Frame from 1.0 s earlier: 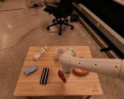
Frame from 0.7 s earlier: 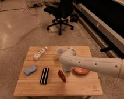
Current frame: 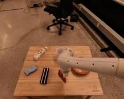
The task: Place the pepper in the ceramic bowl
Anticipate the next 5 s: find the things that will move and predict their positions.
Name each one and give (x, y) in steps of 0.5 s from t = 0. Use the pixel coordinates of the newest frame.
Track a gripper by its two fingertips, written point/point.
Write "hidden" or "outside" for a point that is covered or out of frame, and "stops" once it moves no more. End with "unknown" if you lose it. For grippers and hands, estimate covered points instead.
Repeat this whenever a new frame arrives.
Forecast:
dark red pepper: (62, 76) (62, 76) (62, 76) (62, 77) (62, 78) (62, 78) (62, 77) (63, 75) (64, 74) (63, 71) (64, 71)
robot's right gripper: (64, 78)/(62, 69) (64, 81)/(62, 68) (64, 82)/(62, 70) (63, 83)/(61, 71) (61, 79)/(61, 75) (61, 78)/(61, 76) (61, 78)/(61, 73) (62, 78)/(61, 72) (63, 77)/(62, 71) (62, 74)/(62, 68) (64, 73)/(63, 67)

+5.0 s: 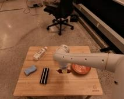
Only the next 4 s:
dark red pepper: (64, 71) (66, 67) (68, 66) (70, 64) (72, 62) (74, 62) (75, 62) stops
robot's right gripper: (64, 73)/(63, 67) (65, 70)/(64, 65) (67, 66)/(67, 60) (69, 66)/(68, 61) (72, 64)/(71, 59) (72, 64)/(72, 59) (74, 64)/(73, 59) (75, 64)/(75, 59) (74, 65)/(74, 58)

